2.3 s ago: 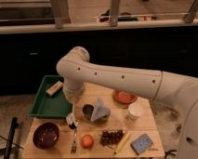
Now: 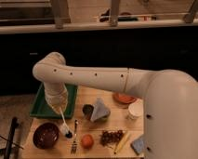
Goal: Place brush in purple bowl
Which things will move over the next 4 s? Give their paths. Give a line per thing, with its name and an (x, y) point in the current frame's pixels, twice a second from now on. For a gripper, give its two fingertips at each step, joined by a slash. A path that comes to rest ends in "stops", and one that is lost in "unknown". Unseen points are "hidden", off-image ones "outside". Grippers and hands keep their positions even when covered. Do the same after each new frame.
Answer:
white dish brush: (64, 123) (62, 126) (60, 127) (57, 128) (54, 128) (51, 129) (47, 130) (46, 131) (46, 131)
robot's right gripper: (61, 115)/(60, 115) (60, 118)/(59, 119) (56, 120)/(55, 121) (54, 122)/(52, 123) (52, 121)/(50, 122) (49, 122)/(47, 123) (45, 125)/(44, 126) (50, 125)/(37, 130) (54, 123)/(30, 132)

